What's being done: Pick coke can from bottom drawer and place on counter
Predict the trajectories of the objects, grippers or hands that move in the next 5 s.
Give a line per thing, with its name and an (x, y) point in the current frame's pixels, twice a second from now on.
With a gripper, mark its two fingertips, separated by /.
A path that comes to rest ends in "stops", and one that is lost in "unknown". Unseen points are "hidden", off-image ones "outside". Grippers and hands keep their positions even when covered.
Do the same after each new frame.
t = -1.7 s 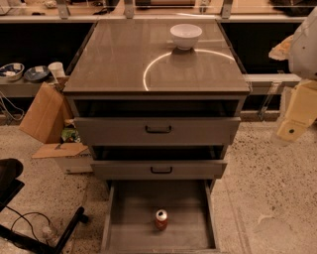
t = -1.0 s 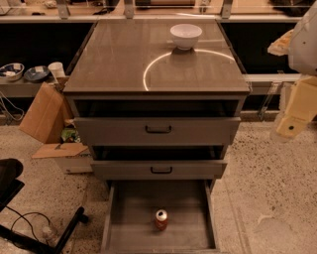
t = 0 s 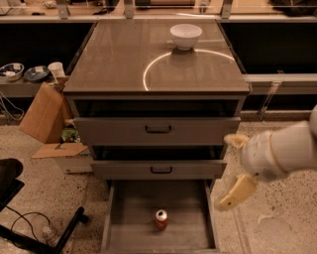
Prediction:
robot gripper with yellow fingers: (225, 138)/(217, 207) (213, 152)/(197, 211) (209, 157)/(191, 213) (205, 165)/(189, 216) (202, 170)/(189, 218) (200, 175)/(189, 219) (197, 179)/(186, 221) (190, 183)/(179, 224) (180, 188)/(169, 228) (172, 191)/(163, 230) (171, 193)/(162, 231)

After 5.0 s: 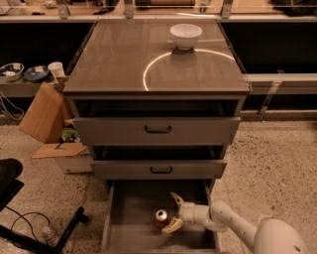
red coke can: (161, 220) (161, 220) (161, 220) (161, 220) (161, 223) (179, 221) (195, 218) (209, 204) (224, 171) (229, 151) (234, 131)
robot gripper with yellow fingers: (171, 193)/(162, 231) (164, 200)/(157, 232) (160, 206)/(155, 228) (158, 209)/(155, 224) (158, 212)/(156, 228) (176, 208)/(172, 226) (191, 202)/(187, 222) (205, 186)/(201, 207) (220, 152)/(214, 173) (226, 131)/(219, 152) (231, 111)/(223, 130)

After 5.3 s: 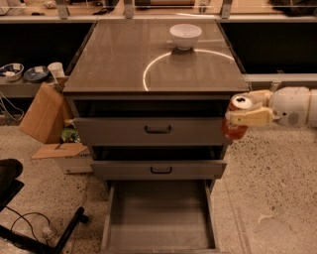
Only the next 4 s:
red coke can: (237, 118) (233, 93) (230, 68) (222, 54) (206, 59) (207, 59) (208, 58) (216, 55) (218, 56)
robot gripper with yellow fingers: (235, 97)/(226, 116) (231, 74)/(223, 89) (228, 51)/(220, 63) (220, 37)/(212, 47) (202, 43)/(195, 52) (203, 43)/(196, 52) (204, 42)/(198, 51) (220, 28)/(211, 45) (248, 0)/(231, 40)

